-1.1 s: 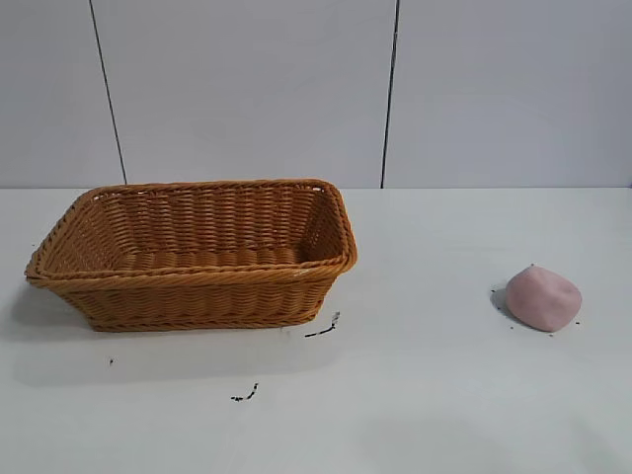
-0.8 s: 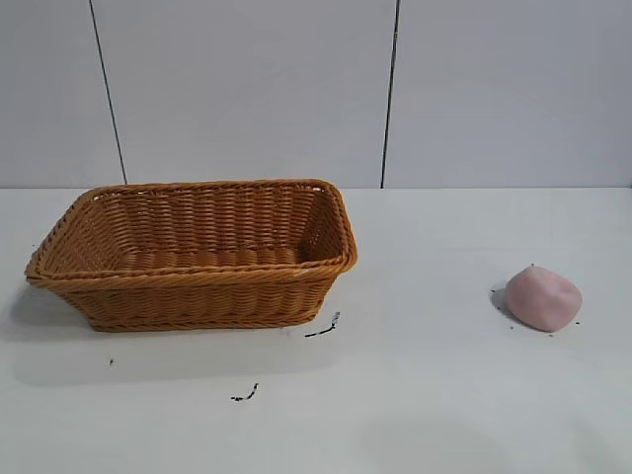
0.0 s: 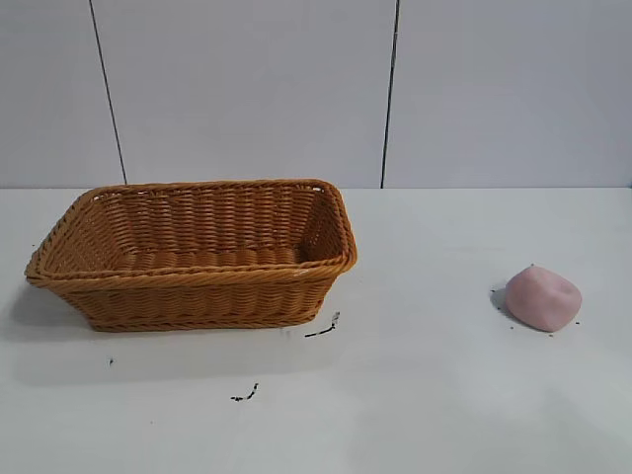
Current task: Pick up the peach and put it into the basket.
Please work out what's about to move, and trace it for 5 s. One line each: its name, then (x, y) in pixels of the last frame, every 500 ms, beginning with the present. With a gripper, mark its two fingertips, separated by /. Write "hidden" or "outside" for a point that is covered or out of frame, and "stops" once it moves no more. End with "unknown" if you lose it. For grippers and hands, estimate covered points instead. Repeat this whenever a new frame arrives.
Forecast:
pink peach: (543, 298) (543, 298) (543, 298) (543, 298) (543, 298) (548, 263) (548, 184) (483, 63) (311, 90) (267, 175) (229, 247)
gripper: outside (595, 213)/(630, 213) (556, 233)/(629, 232) (512, 275)/(607, 273) (503, 305)/(587, 304) (520, 279)/(580, 273) (536, 199)/(569, 186) (470, 80)/(502, 61) (300, 105)/(328, 82) (247, 175)/(299, 151) (207, 221)/(280, 198)

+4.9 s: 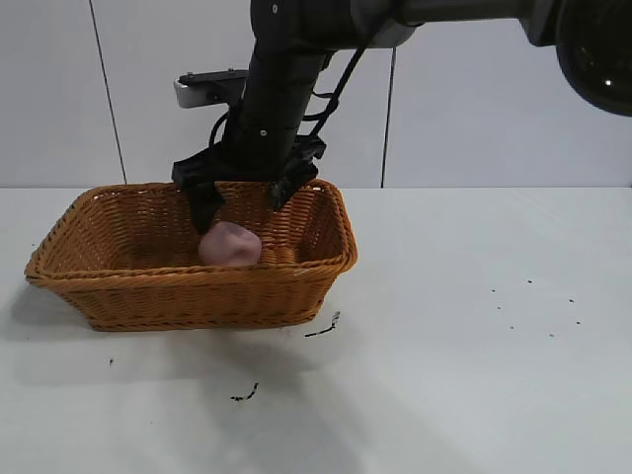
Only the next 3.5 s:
gripper: (202, 233)/(275, 208) (229, 157)/(307, 142) (409, 134)/(483, 131) (470, 95)/(556, 97) (516, 65)/(612, 70) outside outside outside

